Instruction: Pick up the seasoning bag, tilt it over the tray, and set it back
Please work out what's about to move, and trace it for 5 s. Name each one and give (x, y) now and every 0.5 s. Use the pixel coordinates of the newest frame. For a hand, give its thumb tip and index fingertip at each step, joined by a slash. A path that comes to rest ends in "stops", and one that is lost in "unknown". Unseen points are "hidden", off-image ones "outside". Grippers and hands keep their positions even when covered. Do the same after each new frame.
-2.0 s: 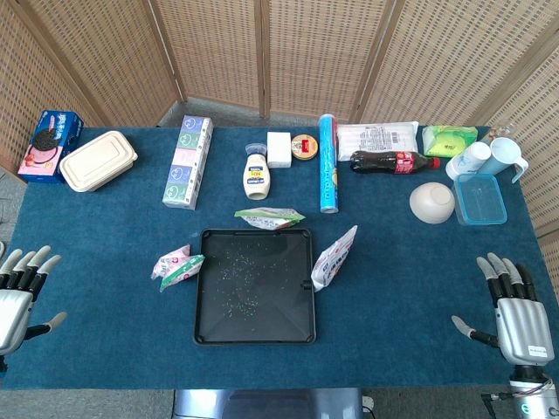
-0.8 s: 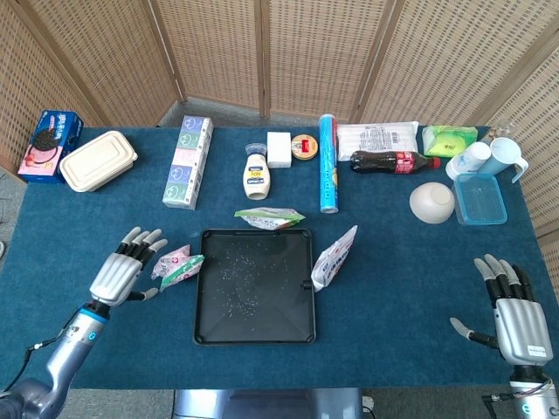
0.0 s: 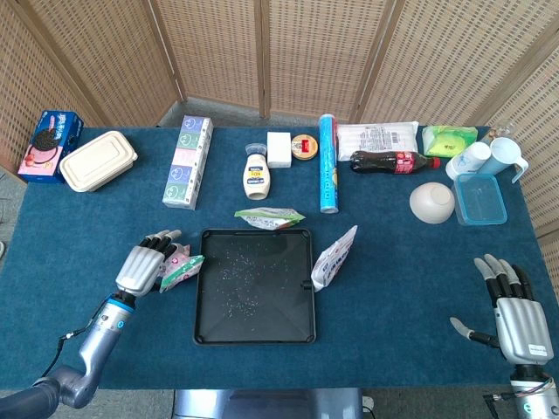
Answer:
pink and green seasoning bag: (178, 267) (181, 264) (174, 272) (178, 278) (191, 281) (194, 277) (193, 279) (199, 282) (191, 277) (184, 271) (179, 263)
left robot hand: (172, 280)/(181, 232) (174, 277)/(183, 244) (163, 285)/(183, 253) (165, 289)/(188, 258) (177, 290)/(199, 262) (180, 287)/(201, 262) (180, 289)/(198, 267) (186, 292)/(204, 270) (177, 283)/(198, 263) (170, 275)/(194, 256) (165, 265)/(191, 248)

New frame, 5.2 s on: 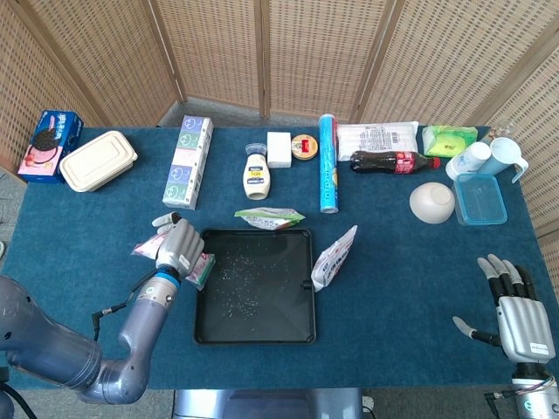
pink and green seasoning bag: (176, 259) (178, 252) (182, 245) (189, 251) (188, 261) (193, 262) (188, 259) (179, 261) (179, 268) (181, 272) (178, 273)
left robot hand: (163, 261)/(190, 244) (163, 257)/(190, 238) (166, 253)/(194, 233) (173, 257)/(202, 238) (174, 265)/(201, 246) (176, 269)/(199, 245) (172, 272)/(189, 242) (166, 278)/(180, 246) (169, 286)/(183, 253) (172, 289)/(184, 257) (169, 289)/(179, 243)

